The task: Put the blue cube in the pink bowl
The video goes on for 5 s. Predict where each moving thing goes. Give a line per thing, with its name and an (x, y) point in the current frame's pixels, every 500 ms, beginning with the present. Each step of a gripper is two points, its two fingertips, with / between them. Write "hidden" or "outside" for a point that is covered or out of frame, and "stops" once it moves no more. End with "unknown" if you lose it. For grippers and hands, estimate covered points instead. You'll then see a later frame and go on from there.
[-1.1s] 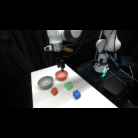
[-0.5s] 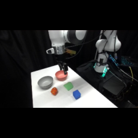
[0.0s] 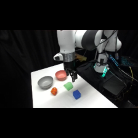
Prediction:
blue cube: (77, 95) (77, 95) (77, 95) (77, 95) (76, 94) (76, 94) (75, 93) (75, 88) (73, 80) (69, 73) (63, 66)
black robot gripper: (74, 82)/(67, 75) (79, 87)/(73, 80) (81, 92)/(75, 85) (81, 95)/(75, 88) (79, 96)/(74, 90) (77, 97)/(73, 91) (76, 95)/(74, 91) (76, 90)/(74, 87) (74, 82)/(72, 79) (70, 75)/(68, 72) (64, 68)/(62, 65)

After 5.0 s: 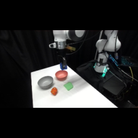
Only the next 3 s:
blue cube: (63, 66) (61, 62) (60, 63) (60, 68) (60, 73) (61, 76) (61, 76)
black robot gripper: (64, 68)/(62, 65) (61, 63)/(60, 61) (60, 64)/(59, 62) (59, 69)/(59, 67) (60, 73)/(59, 70) (60, 74)/(59, 70) (59, 71)/(58, 67)

